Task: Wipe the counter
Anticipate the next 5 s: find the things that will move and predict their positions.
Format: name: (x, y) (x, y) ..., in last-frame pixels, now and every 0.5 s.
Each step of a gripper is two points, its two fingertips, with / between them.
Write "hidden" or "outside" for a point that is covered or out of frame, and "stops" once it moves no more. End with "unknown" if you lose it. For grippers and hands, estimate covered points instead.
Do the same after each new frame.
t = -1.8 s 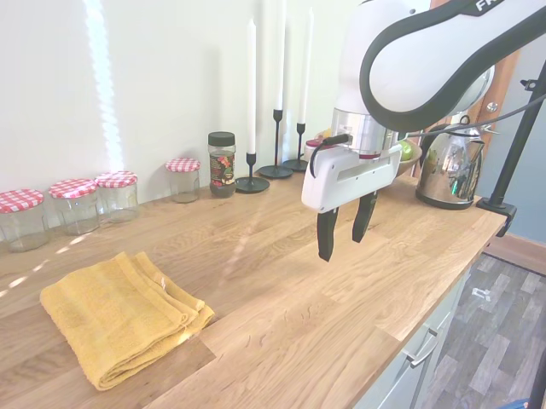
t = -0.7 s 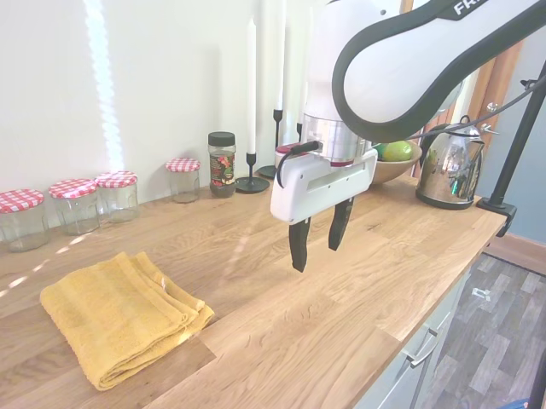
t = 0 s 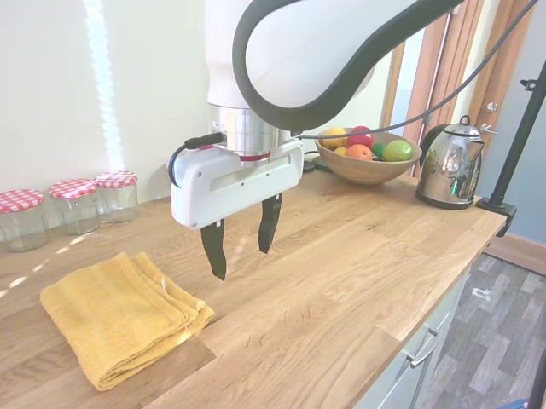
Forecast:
yellow towel: (124, 317) (124, 317) (124, 317) (124, 317) (124, 317) (124, 317) (126, 316) (129, 314) (132, 312) (138, 308) (194, 277)
robot gripper: (220, 279)/(264, 252) (191, 289)/(236, 259) (165, 299)/(214, 267) (130, 305)/(182, 270) (106, 319)/(161, 283) (100, 328)/(154, 290) (104, 325)/(150, 292) (110, 321)/(143, 295) (117, 316)/(136, 297) (124, 312)/(137, 296) (183, 282)/(193, 269)

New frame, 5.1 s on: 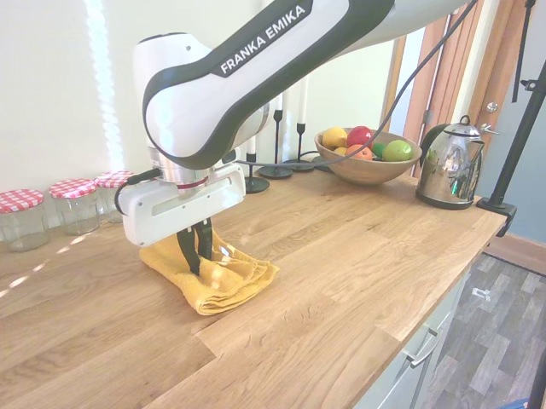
yellow towel: (207, 269) (254, 245) (281, 230) (316, 216) (347, 208) (358, 206) (344, 210) (310, 228) (267, 252) (221, 277) (178, 296)
robot gripper: (197, 274)/(206, 262) (245, 248)/(253, 237) (273, 231)/(281, 220) (309, 216)/(317, 207) (340, 209)/(348, 200) (351, 207)/(358, 198) (336, 213)/(344, 203) (301, 232)/(310, 221) (257, 257)/(267, 245) (210, 282)/(221, 268) (166, 300)/(178, 285)

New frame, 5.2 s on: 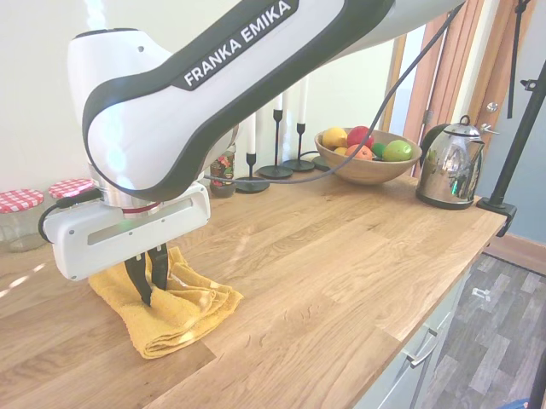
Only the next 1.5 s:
robot gripper: (148, 305)/(161, 290) (148, 305)/(162, 290) (142, 309)/(173, 284) (137, 312)/(183, 280)

